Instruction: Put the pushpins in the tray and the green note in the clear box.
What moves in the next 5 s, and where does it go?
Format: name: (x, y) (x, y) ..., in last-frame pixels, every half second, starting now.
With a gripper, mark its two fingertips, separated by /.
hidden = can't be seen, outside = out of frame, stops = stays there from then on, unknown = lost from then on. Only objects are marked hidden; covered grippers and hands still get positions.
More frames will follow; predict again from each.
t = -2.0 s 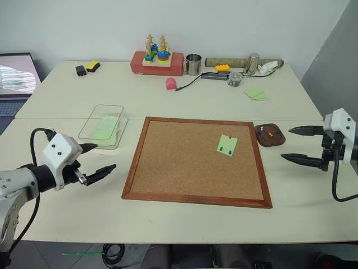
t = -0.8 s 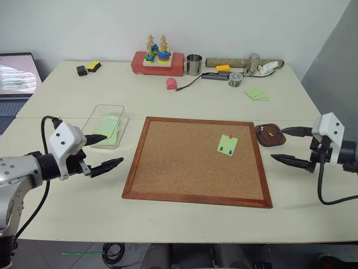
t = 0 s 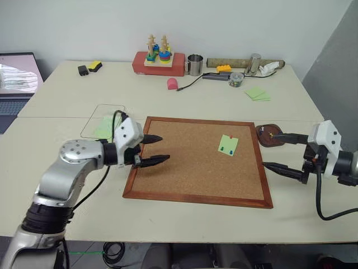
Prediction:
red pushpin: (230, 137) (230, 137) hidden (232, 137) (232, 137) (235, 134) (239, 127) (268, 134) (271, 137) (270, 137) (266, 136)
left gripper: (163, 138)/(170, 156) (186, 151)/(189, 158) (195, 156)/(196, 158) stops
right gripper: (272, 136)/(261, 163) (257, 132)/(245, 154) (241, 120)/(227, 136) (237, 129)/(228, 138) (233, 135)/(230, 138) (234, 132)/(233, 134) (238, 126)/(237, 127) (267, 132)/(267, 134) (275, 133)/(270, 138) (278, 129)/(267, 137) (253, 142)/(240, 157)

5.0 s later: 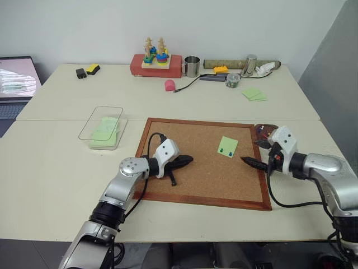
blue pushpin: (230, 154) (230, 154) (230, 154) (229, 150) (250, 143) (276, 136) (278, 134) hidden (279, 134) stops
green pushpin: (222, 150) (222, 150) (222, 150) (222, 150) (222, 150) (222, 150) (222, 150) (222, 150) (222, 150) (222, 150) (219, 143)
right gripper: (253, 142)/(240, 157) (237, 145)/(227, 160) (230, 151)/(228, 155) (228, 149)/(227, 151) (249, 141)/(248, 143) (276, 134)/(275, 136) (279, 131)/(269, 140) (247, 129)/(234, 143) (229, 140)/(219, 151) (221, 146)/(218, 150) (218, 140)/(217, 142)

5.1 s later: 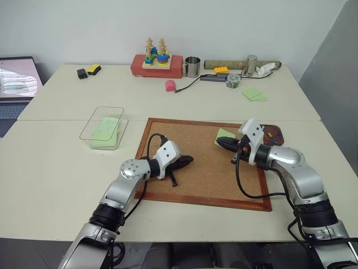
green pushpin: (219, 141) (217, 141) (211, 147) (204, 151) (202, 151) (213, 140) (237, 135) (255, 137) (270, 139) (270, 140) hidden
green note: (225, 138) (224, 135) (216, 136) (208, 138) (208, 139) (201, 141) (199, 139) (199, 138) (199, 137) (198, 137) (160, 120)
left gripper: (193, 158)/(194, 160) (188, 149)/(191, 152) (189, 134)/(197, 137) (200, 137)/(210, 139) (206, 138)/(208, 139) (200, 137)/(201, 138) (198, 137)/(200, 138) (198, 136)/(200, 137) (198, 135)/(200, 136) (198, 135)/(199, 136) (161, 118)/(162, 120)
right gripper: (218, 138)/(216, 141) (216, 139)/(216, 142) (209, 145)/(208, 149) (202, 150)/(202, 154) (200, 151)/(201, 154) (211, 138)/(211, 141) (236, 133)/(236, 135) (254, 135)/(254, 137) (269, 136)/(268, 139) (280, 130)/(271, 130) (258, 116)/(247, 131)

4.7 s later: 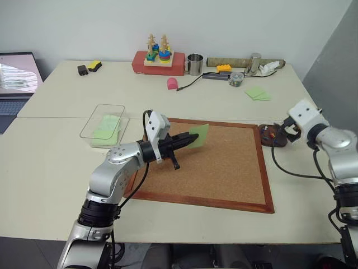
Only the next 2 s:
green note: (197, 136) (135, 110) (124, 117) (112, 125) (107, 128)
left gripper: (197, 134)/(199, 136) (136, 108)/(138, 109) (121, 107)/(130, 113) (105, 107)/(123, 117) (100, 105)/(122, 118)
right gripper: (286, 126)/(274, 124) (239, 110)/(229, 136) (227, 110)/(218, 137) (216, 110)/(208, 138) (211, 110)/(204, 138)

